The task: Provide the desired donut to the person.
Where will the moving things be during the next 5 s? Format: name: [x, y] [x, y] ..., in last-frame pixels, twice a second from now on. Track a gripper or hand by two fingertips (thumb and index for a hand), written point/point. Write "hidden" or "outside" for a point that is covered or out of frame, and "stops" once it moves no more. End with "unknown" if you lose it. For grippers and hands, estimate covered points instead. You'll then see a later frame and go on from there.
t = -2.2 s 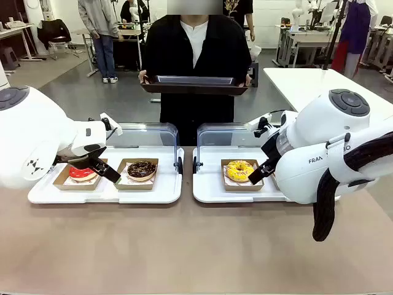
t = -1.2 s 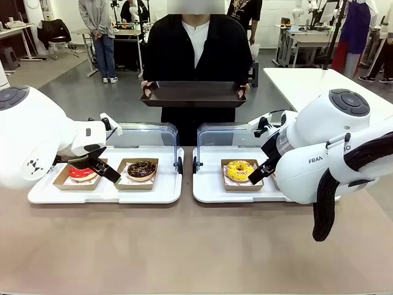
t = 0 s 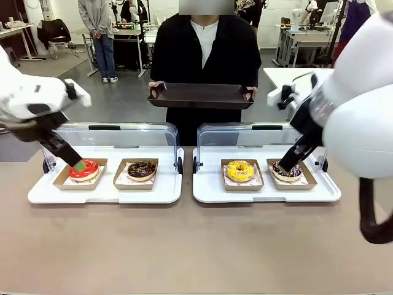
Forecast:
dark serving tray: [201, 96] [197, 97] [193, 97] [190, 98] [190, 98] [190, 98] [191, 98] [191, 99] [191, 97] [193, 95] [196, 94]
hand on the left: [151, 86]/[155, 96] [147, 87]/[151, 98] [143, 88]/[147, 100] [139, 88]/[144, 101] [140, 88]/[145, 100] [140, 88]/[145, 100] [140, 89]/[146, 101] [140, 89]/[145, 101] [144, 87]/[140, 100] [117, 78]/[106, 89] [97, 85]/[87, 100]
hand on the right: [253, 90]/[247, 99] [250, 89]/[244, 99] [247, 88]/[241, 99] [244, 88]/[239, 100] [241, 86]/[239, 100] [238, 85]/[238, 101] [236, 85]/[239, 101] [233, 85]/[239, 101] [233, 89]/[238, 102] [235, 87]/[239, 99] [237, 85]/[241, 97]
robot's left gripper: [83, 170]/[63, 153] [73, 165]/[53, 148] [55, 142]/[48, 129] [5, 99]/[17, 90] outside outside outside stops
robot's right gripper: [304, 153]/[281, 172] [315, 147]/[290, 167] [339, 104]/[316, 123] [367, 85]/[354, 97] [392, 74]/[386, 80] [390, 92]/outside [387, 95]/[392, 106] stops

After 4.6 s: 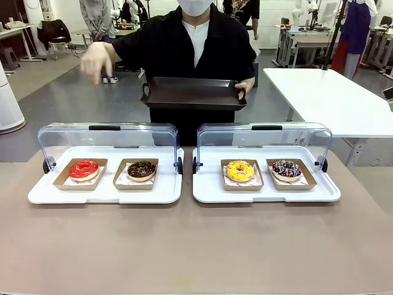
hand on the left: [110, 76]/[98, 87] [94, 87]/[84, 103] [84, 94]/[77, 113] [85, 94]/[78, 114] [84, 95]/[79, 113] [83, 95]/[79, 113] [85, 95]/[81, 113] [89, 95]/[85, 113] [92, 94]/[87, 113] stops
robot's left gripper: outside outside outside outside outside/[26, 108] [32, 159]/[53, 142] [49, 182]/[66, 163] [49, 182]/[67, 163] [51, 187]/[68, 167] [54, 200]/[72, 180] [57, 196]/[72, 176]

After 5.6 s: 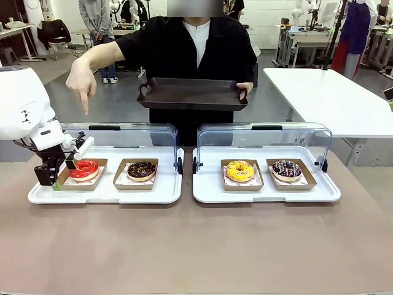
red donut in a cardboard box: [81, 173] [81, 173] [81, 173] [81, 173] [79, 176] [79, 177] [70, 163] [55, 140] [41, 117] [52, 108] [63, 99]
dark serving tray: [192, 95] [193, 94] [193, 94] [193, 93] [193, 93] [193, 93] [193, 93] [192, 94] [192, 94] [188, 102] [184, 110]
hand on the left: [92, 95]/[87, 114] [92, 95]/[87, 114] [93, 94]/[87, 113] [93, 93]/[87, 112] [92, 93]/[86, 112] [92, 93]/[84, 112] [104, 91]/[97, 108] [125, 87]/[119, 101] [146, 84]/[142, 94] [138, 91]/[134, 103] [130, 98]/[126, 111]
hand on the right: [237, 85]/[241, 98] [237, 84]/[241, 98] [237, 84]/[241, 97] [238, 83]/[241, 96] [237, 83]/[241, 96] [237, 82]/[241, 96] [237, 83]/[241, 96] [237, 83]/[241, 97] [237, 84]/[241, 98] [238, 92]/[242, 106] [240, 100]/[242, 115]
robot's left gripper: [58, 189]/[72, 170] [56, 192]/[71, 173] [56, 196]/[71, 178] [58, 197]/[69, 183] [63, 194]/[67, 189] [65, 191]/[65, 191] [60, 183]/[61, 182] [34, 158]/[35, 158] [19, 116]/[19, 116] [43, 98]/[43, 97] [48, 93]/[49, 93]

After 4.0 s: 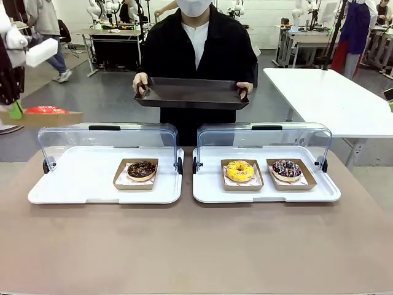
red donut in a cardboard box: [41, 117] [52, 108] [63, 99] [67, 96] [72, 94] [100, 81] [129, 80] [139, 88] [140, 94] [140, 99] [142, 102]
dark serving tray: [192, 94] [188, 102] [184, 110] [182, 114] [181, 115] [181, 114] [181, 113] [180, 112] stops
hand on the left: [146, 84]/[142, 94] [138, 91]/[134, 103] [130, 98]/[126, 111] [127, 102]/[122, 116] [126, 103]/[122, 117] [126, 102]/[122, 116] [126, 101]/[121, 115] [125, 99]/[121, 113] [125, 98]/[121, 111] stops
hand on the right: [237, 84]/[241, 98] [238, 92]/[242, 106] [240, 100]/[242, 115] [241, 102]/[242, 118] [243, 101]/[241, 119] [244, 100]/[241, 118] [243, 99]/[241, 117] [242, 98]/[241, 115] stops
robot's left gripper: [19, 116]/[19, 116] [43, 98]/[43, 97] [48, 93]/[49, 93] [49, 94]/[49, 93] [49, 93]/[50, 93] [75, 77]/[75, 77] [114, 75]/[114, 75] [127, 85]/[127, 85] [127, 96]/[128, 96] [129, 95]/[129, 95] [131, 100]/[131, 99]

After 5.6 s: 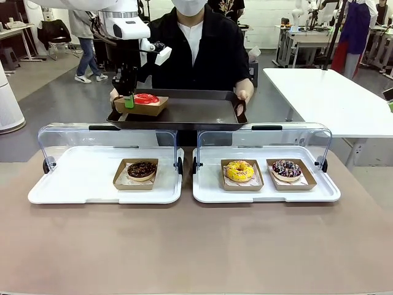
red donut in a cardboard box: [141, 105] [141, 108] [141, 107] [141, 107] [139, 108] [139, 108] [141, 101] [149, 94] [161, 87] [166, 93] [170, 94]
dark serving tray: [178, 110] [178, 110] [178, 109] [177, 109] [176, 111] [175, 111] [177, 104] [183, 98] [193, 91] [195, 94] [200, 96]
hand on the left: [120, 97]/[119, 111] [120, 98]/[119, 111] [120, 97]/[119, 110] [119, 97]/[118, 110] [119, 98]/[115, 110] [119, 98]/[114, 108] [122, 91]/[116, 101] [131, 85]/[126, 95] [144, 81]/[139, 92] [150, 82]/[144, 94] [132, 57]/[124, 63]
hand on the right: [239, 98]/[238, 114] [239, 98]/[238, 114] [238, 97]/[237, 114] [237, 97]/[236, 113] [236, 98]/[234, 114] [236, 98]/[234, 114] [236, 93]/[235, 108] [240, 86]/[238, 101] [247, 78]/[243, 93] [238, 85]/[241, 98] [241, 86]/[244, 98]
robot's left gripper: [131, 107]/[131, 107] [129, 109]/[133, 105] [126, 109]/[135, 99] [123, 104]/[134, 92] [75, 65]/[86, 54] outside/[15, 62] outside/[1, 78] outside/[3, 78] outside/[2, 79] outside/[2, 79] outside

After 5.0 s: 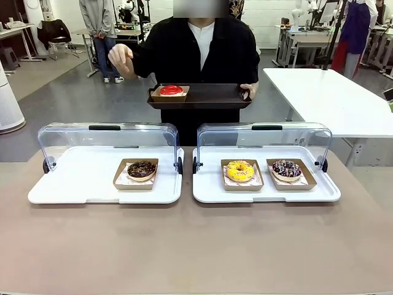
hand on the left: [132, 57]/[124, 63] [142, 74]/[136, 85] [146, 100]/[142, 119] [146, 100]/[142, 119] [144, 100]/[141, 122] [143, 101]/[140, 122] [143, 101]/[140, 122] [142, 101]/[139, 122] [142, 100]/[139, 121] [140, 99]/[138, 120] [137, 99]/[136, 120]
robot's left gripper: outside outside outside outside outside outside outside [12, 76]/[33, 68] [46, 105]/[71, 98] [85, 156]/[102, 140] [97, 176]/[111, 158]

